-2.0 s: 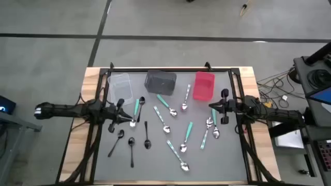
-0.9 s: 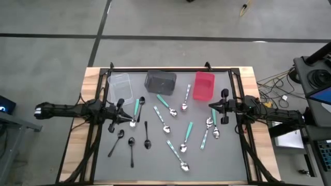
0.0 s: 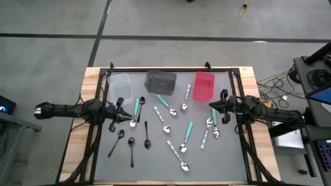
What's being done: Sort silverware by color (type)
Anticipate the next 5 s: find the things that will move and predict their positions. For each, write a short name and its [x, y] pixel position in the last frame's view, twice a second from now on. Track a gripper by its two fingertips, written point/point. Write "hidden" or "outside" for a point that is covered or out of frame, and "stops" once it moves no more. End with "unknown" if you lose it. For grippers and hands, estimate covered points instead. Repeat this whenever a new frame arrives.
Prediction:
robot's left gripper: [133, 117]/[132, 118] [118, 104]/[118, 106] [120, 104]/[120, 106] [125, 98]/[125, 99] [135, 93]/[135, 95] [138, 89]/[138, 90] stops
robot's right gripper: [207, 105]/[207, 105] [205, 100]/[205, 100] [202, 103]/[202, 103] [195, 110]/[195, 110] [185, 109]/[185, 109] [178, 115]/[178, 115] [187, 130]/[187, 129] [189, 133]/[189, 133] [188, 136]/[184, 130] stops

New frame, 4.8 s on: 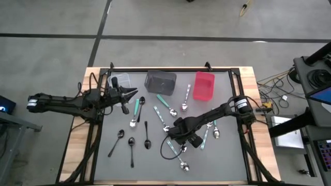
spoon with solid teal handle: [187, 137] [187, 137] [186, 135] [184, 125] [186, 108] [193, 93] [198, 86] [201, 84] [205, 82] [205, 83] [204, 85]
robot's right gripper: [190, 138]/[185, 133] [188, 138]/[185, 134] [187, 137]/[186, 136] [181, 127]/[181, 126] [184, 109]/[185, 108] [195, 95]/[196, 94] [198, 89]/[199, 88] [201, 89]/[202, 89] [204, 86]/[205, 85] [204, 84]/[205, 84] [203, 88]/[204, 88]

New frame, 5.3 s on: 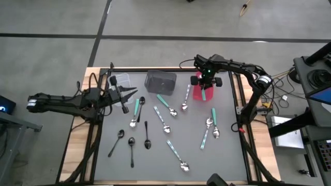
robot's left gripper: [137, 88]/[138, 90] [137, 88]/[138, 90] [137, 88]/[137, 90] [137, 88]/[137, 90] [137, 88]/[137, 89] [137, 96]/[137, 97] [138, 98]/[139, 99] [137, 124]/[137, 124] [125, 145]/[126, 145] [116, 139]/[117, 139] [112, 137]/[115, 138]
robot's right gripper: [201, 89]/[202, 90] [201, 89]/[203, 89] [201, 88]/[203, 88] [201, 88]/[203, 88] [195, 83]/[197, 82] [180, 89]/[181, 87] [171, 107]/[171, 104] [171, 107]/[171, 104] [171, 109]/[171, 106] [172, 113]/[172, 110] [174, 114]/[174, 111]

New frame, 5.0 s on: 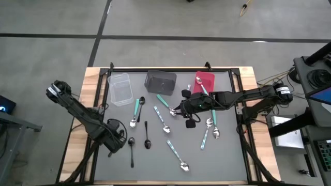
black spoon: [116, 143] [116, 143] [117, 143] [117, 143] [116, 144] [122, 128] [119, 99] [115, 85] [117, 83] [119, 84] [120, 85]
robot's left gripper: [112, 137]/[115, 138] [114, 138]/[119, 141] [116, 139]/[120, 142] [117, 141]/[119, 142] [117, 142]/[117, 142] [124, 127]/[124, 127] [122, 95]/[122, 95] [115, 83]/[115, 83] [118, 83]/[118, 83] [120, 84]/[120, 84] [120, 84]/[120, 84]

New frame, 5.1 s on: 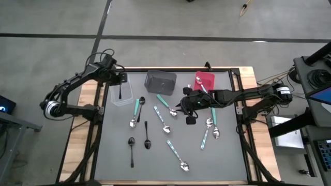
black spoon: [121, 85] [121, 86] [121, 87] [121, 88] [122, 89] [122, 89] [122, 89] [122, 89] [125, 91] stops
robot's left gripper: [121, 84]/[121, 84] [121, 86]/[121, 86] [121, 87]/[121, 87] [121, 89]/[121, 89] [121, 89]/[121, 89] [121, 89]/[121, 89] [120, 89]/[120, 89] [120, 89]/[121, 89] [120, 89]/[121, 89] [129, 92]/[130, 92] [135, 110]/[135, 111]

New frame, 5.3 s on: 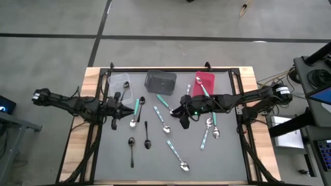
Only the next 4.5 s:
robot's right gripper: [171, 115]/[171, 113] [168, 119]/[169, 117] [167, 124]/[168, 123] [162, 120]/[164, 118] [175, 122]/[176, 120] [183, 127]/[185, 125] [197, 140]/[198, 140] [206, 135]/[208, 135] [209, 134]/[212, 133] [207, 134]/[213, 134]

